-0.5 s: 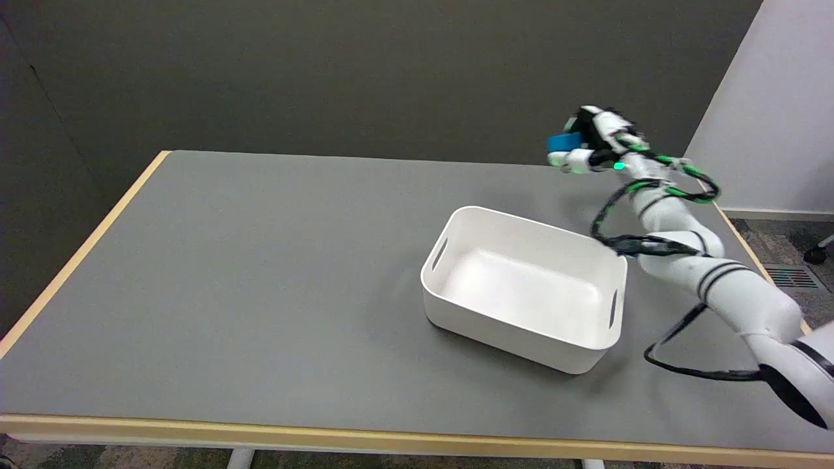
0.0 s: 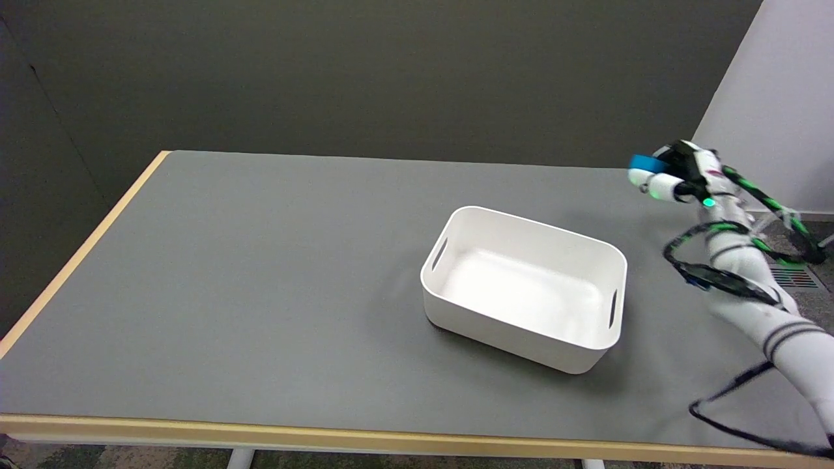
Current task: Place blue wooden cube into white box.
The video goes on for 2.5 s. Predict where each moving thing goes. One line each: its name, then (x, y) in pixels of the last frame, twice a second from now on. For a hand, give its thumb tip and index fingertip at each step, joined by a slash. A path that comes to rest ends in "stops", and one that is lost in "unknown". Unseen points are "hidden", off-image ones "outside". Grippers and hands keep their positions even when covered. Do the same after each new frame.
blue wooden cube: (648, 167) (696, 188) (680, 172) (582, 202) (462, 257) (467, 261)
white robot hand: (632, 176)/(655, 155) (680, 191)/(709, 179) (663, 179)/(693, 157) (656, 144)/(647, 97) (616, 123)/(598, 84) (603, 129)/(594, 95)

